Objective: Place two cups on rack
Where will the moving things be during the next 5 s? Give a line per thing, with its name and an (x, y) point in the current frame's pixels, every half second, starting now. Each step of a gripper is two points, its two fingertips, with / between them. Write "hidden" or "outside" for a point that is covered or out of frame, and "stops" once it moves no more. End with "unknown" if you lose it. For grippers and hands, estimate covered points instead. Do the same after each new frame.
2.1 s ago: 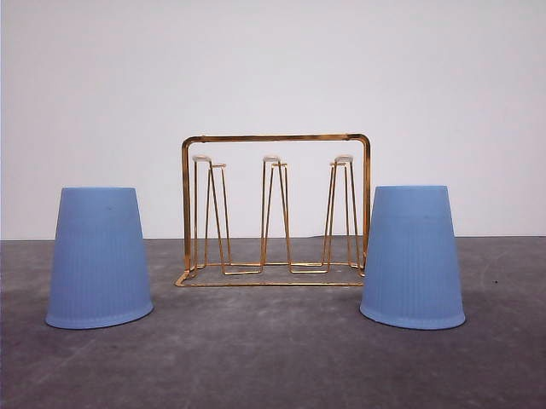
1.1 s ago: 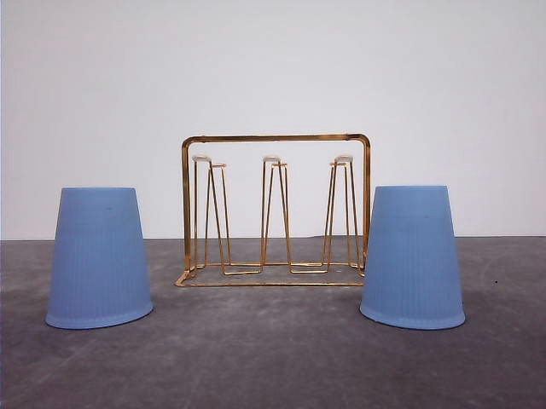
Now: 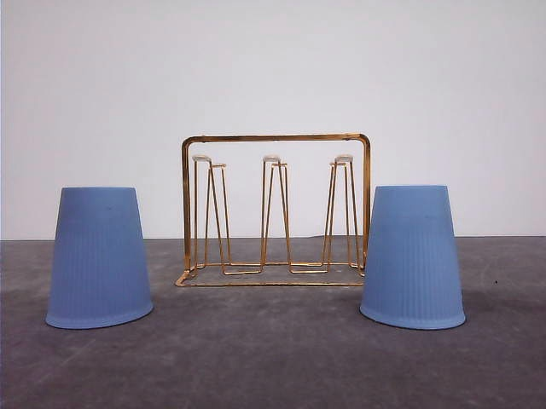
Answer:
blue ribbed plastic cup: (99, 257) (99, 257) (99, 257) (99, 257) (99, 257) (97, 253) (124, 205) (158, 136) (185, 115) (195, 177) (197, 202)
left gripper: outside outside (0, 139)/(28, 119) (10, 130)/(79, 105) (65, 156)/(134, 136) (58, 208)/(132, 208) (86, 185)/(154, 182) (123, 124)/(184, 116) (154, 106)/(208, 97) (164, 154)/(217, 147) (137, 138)/(195, 128)
right gripper: outside outside (523, 100)/(544, 126) (505, 96)/(544, 123) (500, 92)/(544, 119) (500, 92)/(544, 119) (500, 92)/(544, 119) (500, 92)/(544, 119) (500, 92)/(544, 119) (500, 92)/(544, 119) (480, 96)/(531, 124)

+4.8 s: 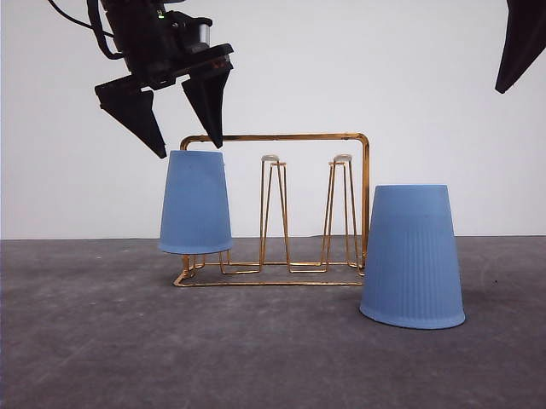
blue ribbed plastic cup: (413, 257) (413, 257) (413, 257) (406, 224) (388, 140) (370, 57) (357, 98) (343, 195) (344, 200) stops
left gripper: (164, 158)/(219, 147) (84, 100)/(146, 90) (21, 104)/(73, 98) (0, 164)/(31, 162) (0, 164)/(35, 161) (0, 164)/(40, 160) (0, 164)/(41, 160) (0, 164)/(41, 160) (0, 162)/(45, 157) (0, 162)/(33, 157) (0, 162)/(11, 159)
right gripper: (500, 92)/(544, 119) (439, 104)/(500, 133) (390, 138)/(460, 164) (367, 149)/(437, 170) (356, 81)/(422, 98) (345, 14)/(407, 26) (333, 70)/(390, 74) (314, 149)/(367, 153) (340, 118)/(395, 127) (481, 82)/(520, 99) outside

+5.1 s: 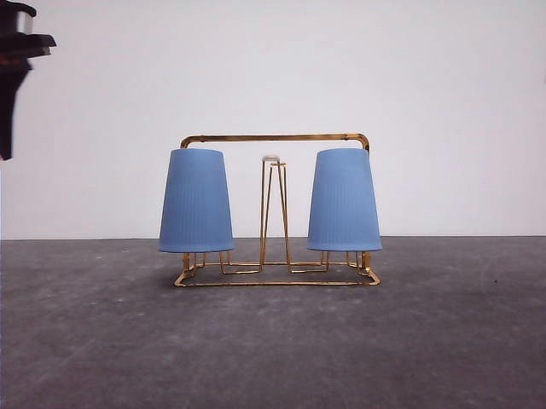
left gripper: (0, 162)/(7, 159) (0, 162)/(2, 158) (0, 42)/(2, 31) outside outside outside outside outside outside outside outside

